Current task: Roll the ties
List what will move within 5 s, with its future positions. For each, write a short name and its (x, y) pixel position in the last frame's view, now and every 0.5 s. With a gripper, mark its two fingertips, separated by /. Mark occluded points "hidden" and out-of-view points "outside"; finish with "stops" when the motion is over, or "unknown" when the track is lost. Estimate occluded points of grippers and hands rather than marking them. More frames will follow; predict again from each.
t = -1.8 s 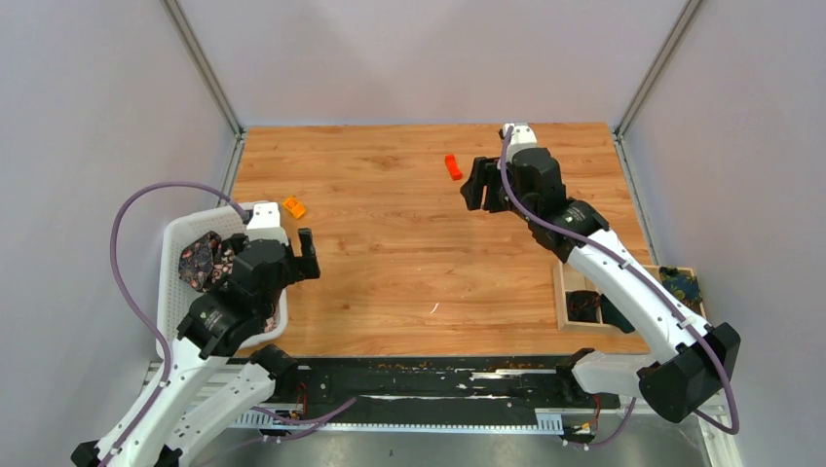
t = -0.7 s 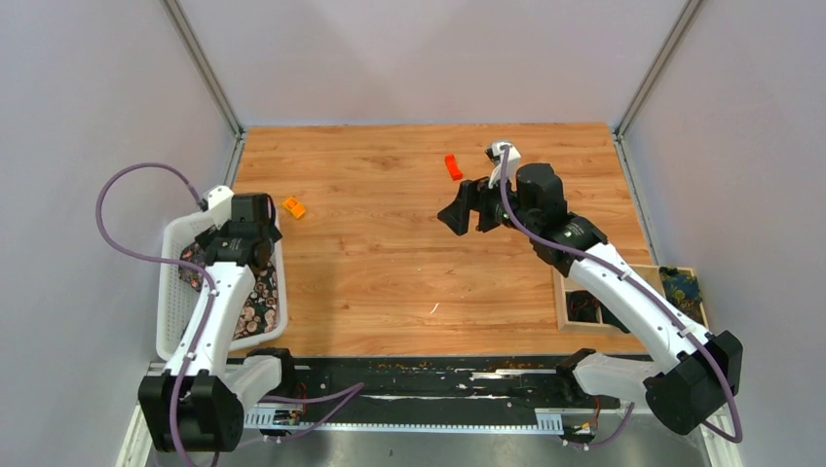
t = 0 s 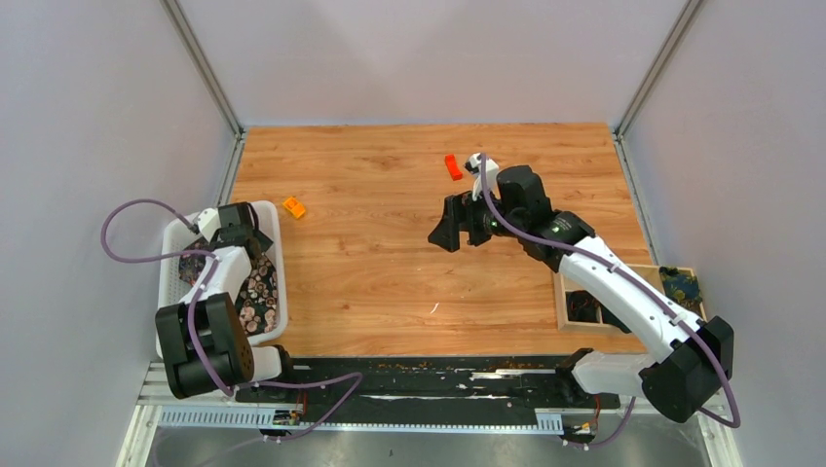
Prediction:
black floral tie: (253, 292) (253, 292) (240, 241) (263, 179) (332, 216) (408, 276) (406, 278) (405, 279) (404, 280) (399, 276) (390, 261)
robot's left gripper: (233, 275)/(255, 250) (243, 253)/(243, 253) (215, 203)/(215, 203) (242, 147)/(242, 147) (348, 167)/(374, 166) (345, 231)/(371, 232) (332, 267)/(358, 266) (310, 263)/(339, 268) stops
robot's right gripper: (429, 238)/(455, 227) (417, 242)/(443, 229) (414, 241)/(442, 227) (423, 229)/(453, 217) (456, 213)/(490, 204) (444, 247)/(474, 236) (396, 265)/(415, 251) (379, 269)/(398, 260) (385, 267)/(390, 264) (371, 254)/(373, 253) (362, 192)/(372, 191)

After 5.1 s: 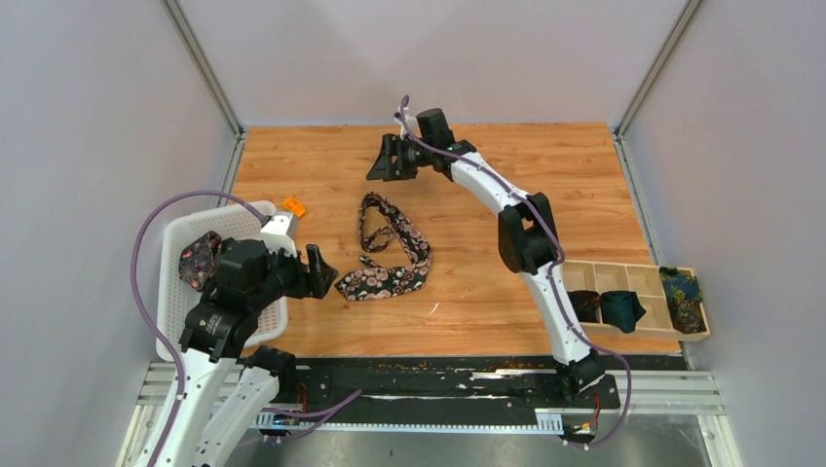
black floral tie: (387, 255) (387, 255) (387, 255) (387, 255) (395, 255) (407, 253) (418, 247) (423, 245) (429, 249) (438, 256) (441, 258)
robot's right gripper: (369, 178)/(383, 178) (369, 211)/(390, 207) (358, 275)/(383, 269) (367, 274)/(378, 271) (379, 274)/(381, 274) (460, 262)/(462, 262) (488, 251)/(509, 255) (434, 274)/(455, 273) (438, 277)/(457, 275) (477, 279)/(497, 280) (485, 261)/(502, 265)

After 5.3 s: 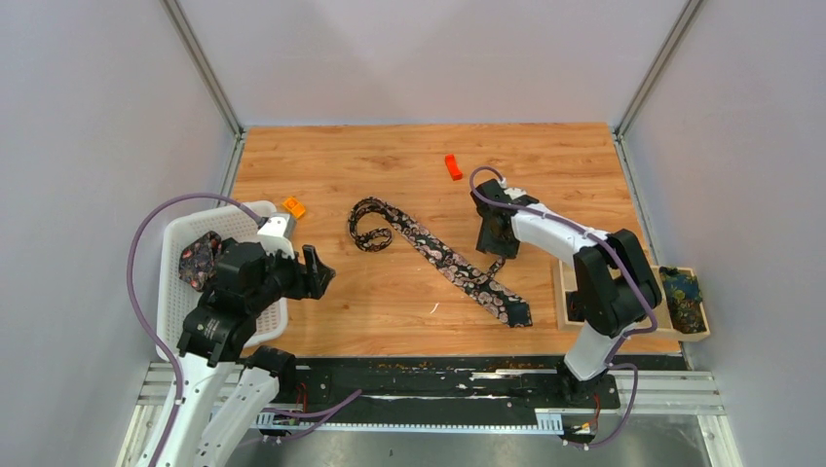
robot's right gripper: (487, 252)/(503, 255) (497, 257)/(499, 257) (504, 261)/(505, 261) (504, 290)/(511, 292) (494, 304)/(501, 306) (479, 315)/(492, 317) (489, 327)/(504, 330) (488, 322)/(495, 323) (497, 311)/(498, 311) (504, 297)/(505, 297) (499, 302)/(509, 303)

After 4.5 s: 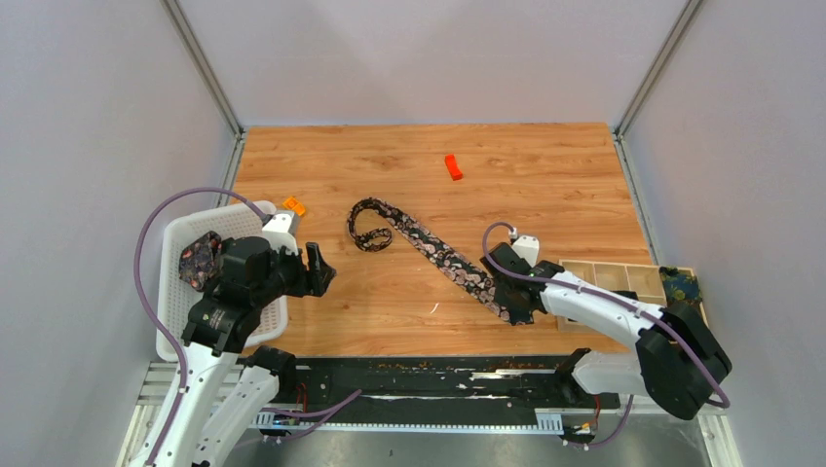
black floral tie: (441, 258) (441, 258) (439, 253) (445, 236) (453, 215) (460, 198) (462, 199) (462, 199) (465, 203) (472, 212) (471, 217)
robot's left gripper: (308, 267)/(335, 271) (308, 267)/(335, 270) (307, 267)/(334, 270) (308, 267)/(335, 270) (309, 268)/(336, 271) (309, 268)/(336, 270) (319, 265)/(345, 261) (347, 222)/(371, 218) (367, 220)/(369, 220) (404, 259)/(404, 259) (405, 271)/(406, 271)
robot's right gripper: (504, 298)/(506, 298) (499, 302)/(509, 303) (492, 307)/(498, 308) (501, 269)/(506, 270) (518, 216)/(522, 217) (552, 201)/(556, 202) (518, 213)/(527, 215) (491, 265)/(501, 266) (498, 266)/(509, 267) (500, 270)/(511, 270) (489, 271)/(499, 271)

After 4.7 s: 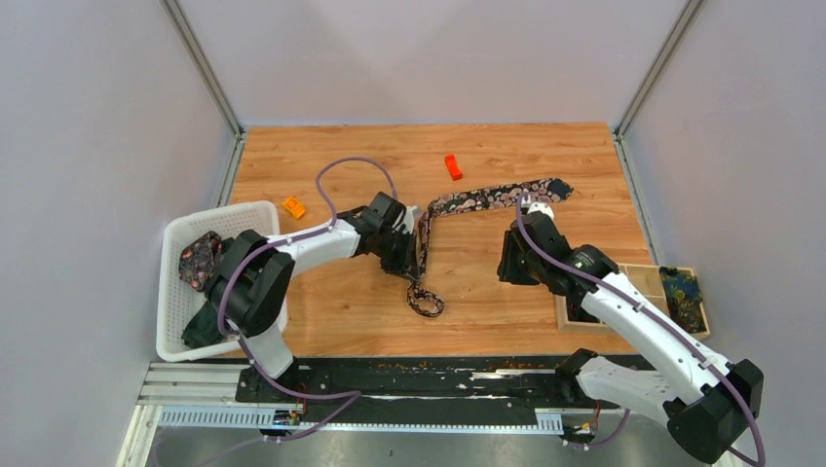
black floral tie: (475, 217) (468, 217) (461, 218) (457, 218) (457, 218) (457, 218) (456, 219) (454, 231) (451, 244) (447, 250) (443, 253)
robot's left gripper: (418, 278)/(418, 278) (380, 272)/(382, 271) (357, 252)/(365, 246) (339, 240)/(359, 233) (352, 283)/(384, 286) (365, 301)/(396, 305) (391, 302)/(391, 302) (438, 297)/(438, 297) (375, 286)/(375, 286) (336, 303)/(358, 296) (331, 280)/(350, 274)
robot's right gripper: (499, 271)/(510, 272) (471, 264)/(480, 264) (419, 224)/(426, 223) (410, 212)/(415, 211) (447, 234)/(453, 233) (468, 261)/(475, 260) (471, 267)/(478, 266) (493, 258)/(501, 257) (479, 257)/(487, 256) (463, 275)/(470, 273) (440, 296)/(445, 294)

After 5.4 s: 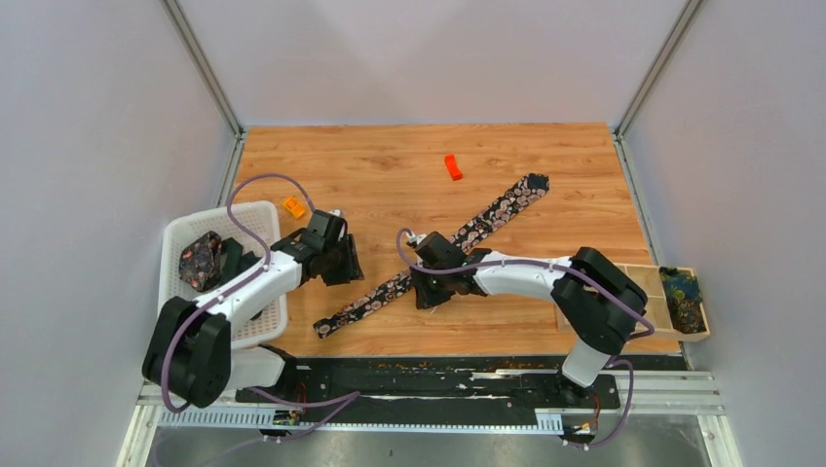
black floral tie: (440, 254) (440, 254) (440, 254) (440, 254) (441, 253) (451, 244) (462, 235) (471, 227) stops
robot's left gripper: (350, 279)/(362, 276) (362, 275)/(372, 273) (366, 274)/(374, 272) (370, 275)/(377, 273) (350, 268)/(375, 265) (323, 262)/(355, 260) (316, 266)/(348, 264) (323, 276)/(353, 273) (331, 288)/(359, 283) stops
robot's right gripper: (418, 306)/(422, 304) (399, 296)/(402, 295) (394, 292)/(397, 291) (409, 275)/(414, 273) (450, 227)/(457, 227) (471, 228)/(477, 228) (489, 214)/(494, 214) (505, 199)/(510, 199) (497, 211)/(502, 211) (502, 214)/(509, 214) (497, 221)/(504, 221)

